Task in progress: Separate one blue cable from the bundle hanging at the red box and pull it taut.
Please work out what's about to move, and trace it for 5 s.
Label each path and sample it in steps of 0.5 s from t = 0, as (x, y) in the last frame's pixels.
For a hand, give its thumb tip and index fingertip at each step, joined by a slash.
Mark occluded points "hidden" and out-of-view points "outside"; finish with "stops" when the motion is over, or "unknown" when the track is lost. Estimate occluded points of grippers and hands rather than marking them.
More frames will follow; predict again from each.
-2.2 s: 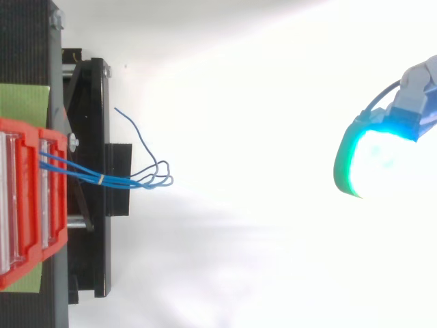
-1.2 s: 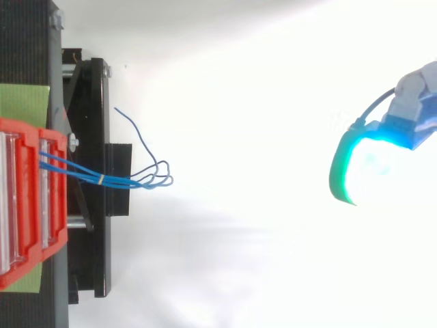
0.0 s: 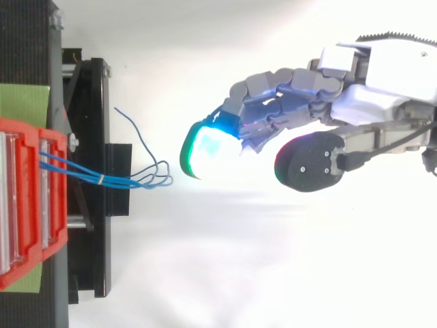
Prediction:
blue cable: (119, 175) (119, 175) (119, 177) (118, 182) (116, 188) (118, 187) (119, 186) (120, 186) (121, 185) (124, 182) (126, 178)
blue cable: (114, 181) (114, 181) (114, 183) (114, 188) (113, 192) (113, 191) (114, 190) (115, 189) (115, 189) (118, 186) (119, 184)
blue cable: (115, 184) (115, 185) (115, 187) (114, 191) (114, 196) (114, 195) (115, 194) (116, 193) (117, 194) (119, 194) (122, 193)
robot hand: (281, 167)/(201, 172) (228, 165)/(171, 169) (180, 176)/(140, 182) (157, 190)/(120, 197) (150, 208)/(113, 212) (143, 207)/(117, 216) (136, 207)/(120, 219) (130, 208)/(123, 222) (130, 216)/(122, 219) (139, 229)/(129, 217) (132, 205)/(136, 215)

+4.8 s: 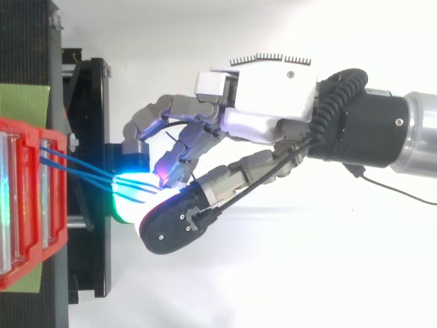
blue cable: (126, 180) (126, 178) (126, 179) (127, 178) (127, 170) (130, 156) (132, 145) (132, 138) stops
blue cable: (119, 183) (120, 185) (122, 187) (122, 185) (122, 178) (125, 164) (126, 154) (126, 148) (126, 148) (126, 148) (126, 152)
blue cable: (122, 195) (122, 196) (122, 203) (123, 202) (125, 198) (130, 188) (133, 179) (133, 171) stops
robot hand: (146, 237)/(134, 215) (130, 202)/(136, 215) (141, 226)/(136, 215) (137, 212)/(139, 215) (138, 213)/(140, 207) (138, 181)/(143, 190) (138, 164)/(147, 177) (141, 163)/(150, 169) (150, 184)/(150, 171) (139, 154)/(149, 170) (139, 160)/(148, 170)

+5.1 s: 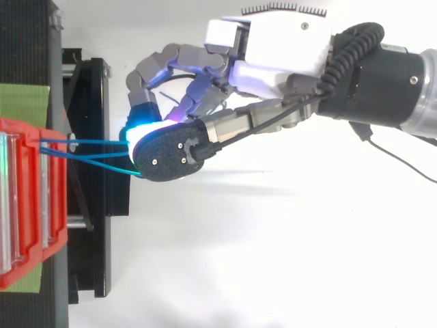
blue cable: (132, 141) (132, 139) (132, 141) (134, 137) (136, 133) (138, 133) (140, 138) stops
blue cable: (126, 152) (126, 154) (126, 158) (127, 154) (128, 148) (128, 146) (129, 149) (123, 152) (115, 159) (116, 167) (116, 170)
blue cable: (132, 172) (132, 174) (132, 176) (135, 176) (135, 177) (135, 178) (137, 180) (132, 177) (124, 173) (123, 177) (121, 179)
robot hand: (139, 161)/(147, 170) (140, 163)/(150, 171) (141, 169)/(150, 172) (147, 175)/(151, 168) (143, 179)/(148, 164) (143, 183)/(146, 164) (136, 170)/(142, 167) (131, 164)/(140, 169) (135, 177)/(141, 170) (137, 173)/(143, 171) (127, 147)/(145, 170)

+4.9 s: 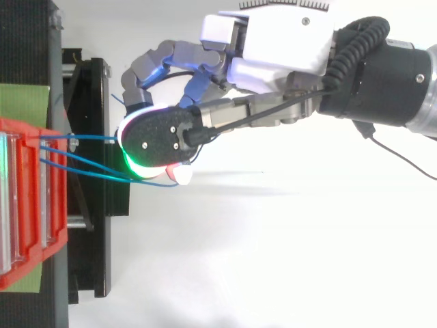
blue cable: (140, 139) (140, 142) (141, 141) (139, 146) (137, 155) (137, 158) (138, 157) (138, 157) (137, 165) (137, 166) (137, 172)
blue cable: (116, 170) (116, 170) (116, 170) (116, 170) (117, 172) (117, 173) (117, 177) (117, 178) (117, 180) (117, 180) (118, 184)
blue cable: (121, 179) (119, 179) (119, 180) (119, 180) (119, 180) (119, 180) (119, 183) (119, 185) (119, 185) stops
robot hand: (127, 144)/(145, 170) (128, 161)/(144, 171) (125, 134)/(147, 171) (124, 144)/(148, 173) (129, 154)/(149, 173) (132, 157)/(150, 174) (136, 166)/(150, 177) (136, 167)/(150, 179) (138, 178)/(151, 179) (138, 176)/(152, 177) (145, 184)/(158, 185)

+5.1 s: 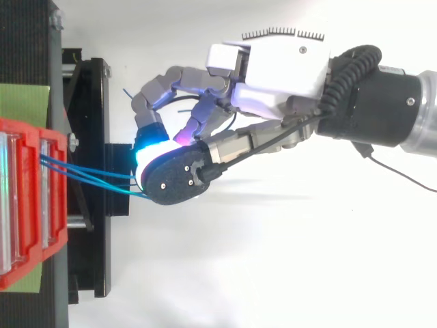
blue cable: (137, 174) (136, 184) (136, 193) (135, 194) (135, 196) (134, 200) stops
blue cable: (118, 185) (119, 194) (119, 202) (119, 202) (119, 203) (118, 206) stops
blue cable: (119, 189) (120, 200) (120, 208) (120, 209) (120, 210) (119, 214) stops
robot hand: (147, 186)/(159, 187) (154, 200)/(164, 200) (159, 213)/(167, 212) (157, 213)/(165, 213) (157, 216)/(162, 215) (155, 222)/(156, 221) (156, 225)/(155, 222) stops

